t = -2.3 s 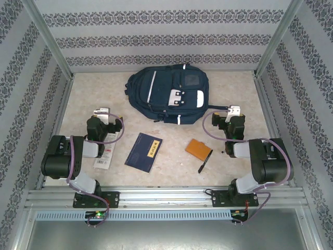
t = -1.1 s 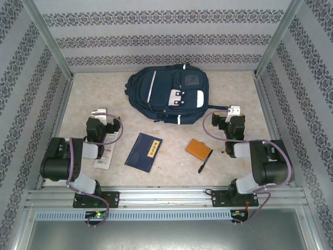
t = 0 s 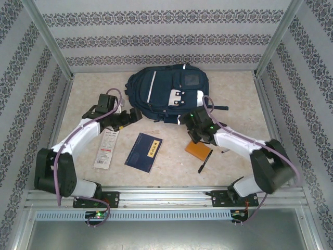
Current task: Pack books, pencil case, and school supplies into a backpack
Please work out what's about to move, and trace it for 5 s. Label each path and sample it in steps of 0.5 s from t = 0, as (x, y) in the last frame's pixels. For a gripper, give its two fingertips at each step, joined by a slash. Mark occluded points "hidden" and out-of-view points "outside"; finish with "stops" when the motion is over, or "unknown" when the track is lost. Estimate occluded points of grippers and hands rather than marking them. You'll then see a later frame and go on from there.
navy backpack: (169, 94) (171, 94) (180, 94) (182, 96) (184, 97) (187, 94) (188, 92) (186, 90) (185, 89) (183, 93) (185, 99)
left gripper: (130, 111)/(140, 119) (136, 99)/(144, 107) (150, 98)/(151, 101) (150, 103)/(150, 106) (150, 106)/(151, 108) (155, 95)/(155, 97) (157, 86)/(158, 89) (158, 77)/(159, 80) (157, 76)/(158, 79) (155, 80)/(156, 83) (153, 91)/(154, 94)
right gripper: (180, 120)/(187, 116) (181, 116)/(185, 113) (203, 108)/(206, 106) (198, 111)/(199, 109) (193, 116)/(195, 113) (195, 124)/(196, 118) (195, 127)/(197, 120) (195, 130)/(197, 122) (194, 121)/(200, 117) (179, 126)/(186, 120) (168, 127)/(175, 121)

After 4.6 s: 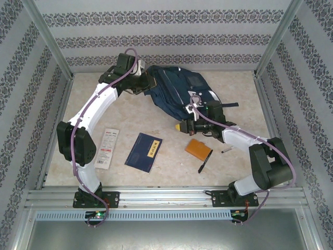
navy backpack: (182, 93) (186, 101) (190, 105) (190, 106) (190, 106) (190, 106) (188, 104) (187, 105) (186, 106) stops
left gripper: (155, 81)/(156, 84) (152, 94)/(153, 96) (153, 102)/(154, 105) (154, 101)/(157, 109) (158, 123)/(160, 132) (162, 131)/(168, 140) (168, 134)/(174, 142) (171, 129)/(175, 135) (172, 132)/(173, 134) (173, 134)/(174, 136) (173, 136)/(174, 138)
right gripper: (176, 127)/(184, 120) (166, 128)/(173, 121) (167, 131)/(172, 125) (180, 131)/(182, 127) (177, 134)/(179, 130) (179, 131)/(180, 129) (183, 121)/(185, 119) (181, 124)/(183, 122) (180, 127)/(182, 125) (181, 130)/(183, 128) (182, 133)/(184, 130)

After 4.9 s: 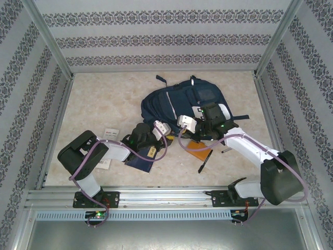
navy backpack: (187, 108) (187, 109) (189, 108) (190, 107) (191, 109) (194, 110) (199, 110) (200, 111) (201, 111) (202, 111) (204, 115)
small orange notebook: (199, 149) (199, 149) (199, 149) (199, 149) (199, 150) (199, 152) (200, 152) (200, 152) (200, 152) (200, 152) (205, 155)
left gripper: (173, 136)/(174, 138) (171, 136)/(172, 137) (156, 128)/(157, 129) (146, 116)/(147, 118) (149, 120)/(150, 122) (146, 122)/(147, 124) (159, 123)/(161, 132) (161, 122)/(163, 130) (161, 120)/(162, 126) (160, 119)/(161, 122) (168, 128)/(169, 130)
right gripper: (182, 132)/(184, 130) (182, 133)/(184, 131) (182, 133)/(184, 131) (185, 132)/(187, 130) (160, 131)/(162, 129) (170, 127)/(172, 125) (177, 129)/(179, 127) (179, 130)/(182, 128) (181, 131)/(183, 129) (183, 133)/(185, 130) (174, 134)/(176, 132)

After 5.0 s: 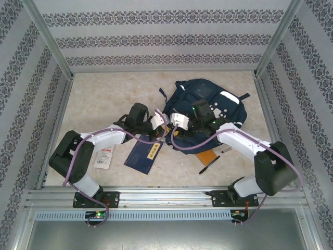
navy backpack: (204, 115) (202, 115) (201, 116) (197, 115) (189, 113) (185, 112) (181, 110) (179, 109) stops
left gripper: (168, 128)/(169, 130) (162, 123)/(163, 125) (158, 121)/(159, 123) (155, 118)/(156, 120) (148, 112)/(149, 114) (146, 112)/(147, 114) (144, 112)/(145, 114) (150, 112)/(153, 118) (157, 113)/(163, 123) (159, 122)/(165, 132) (142, 137)/(147, 146)
right gripper: (174, 134)/(176, 132) (174, 133)/(176, 131) (172, 133)/(174, 131) (171, 138)/(173, 136) (176, 142)/(178, 140) (174, 140)/(176, 138) (173, 137)/(175, 135) (185, 129)/(188, 124) (199, 124)/(203, 116) (194, 138)/(199, 130) (161, 150)/(164, 141)

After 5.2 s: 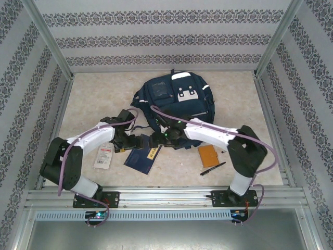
navy backpack: (177, 108) (177, 108) (177, 108) (168, 105) (164, 103) stops
left gripper: (137, 140)/(140, 148) (150, 126)/(151, 135) (159, 128)/(158, 137) (148, 138)/(147, 148) (142, 147)/(129, 153) (140, 151)/(120, 156) (140, 153)/(121, 157) (142, 161)/(125, 166) (140, 161)/(125, 167) (137, 163)/(129, 167) (139, 154)/(134, 157)
right gripper: (150, 146)/(153, 137) (178, 118)/(184, 111) (197, 126)/(190, 117) (183, 108)/(179, 104) (176, 91)/(174, 87) (175, 98)/(171, 94) (171, 134)/(161, 125) (162, 148)/(152, 142) (157, 152)/(150, 146) (155, 150)/(151, 145) (154, 146)/(151, 142)

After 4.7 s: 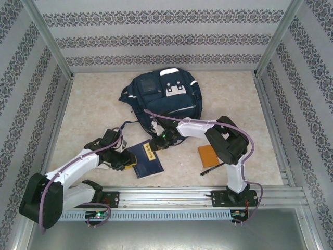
navy backpack: (166, 103) (166, 103) (166, 103) (166, 103) (166, 103) (166, 103) (166, 103) (167, 104) (169, 107) (172, 110) (174, 112)
blue book with yellow label: (145, 159) (145, 147) (146, 136) (147, 116) (156, 103) (168, 95) (200, 108) (213, 118) (199, 122) (185, 126) hidden
left gripper: (136, 164)/(131, 167) (140, 148)/(137, 151) (144, 132)/(143, 135) (146, 113)/(145, 115) (150, 101)/(148, 104) (156, 94)/(154, 98) (169, 115)/(165, 119) (177, 120)/(172, 124) (178, 102)/(174, 105) (178, 85)/(176, 87) (180, 82)/(178, 84)
right gripper: (155, 149)/(151, 145) (154, 144)/(151, 140) (153, 138)/(150, 134) (166, 129)/(159, 131) (172, 118)/(166, 120) (172, 107)/(170, 103) (201, 118)/(199, 115) (214, 125)/(212, 123) (203, 128)/(201, 125) (191, 130)/(190, 127) (183, 118)/(181, 115)

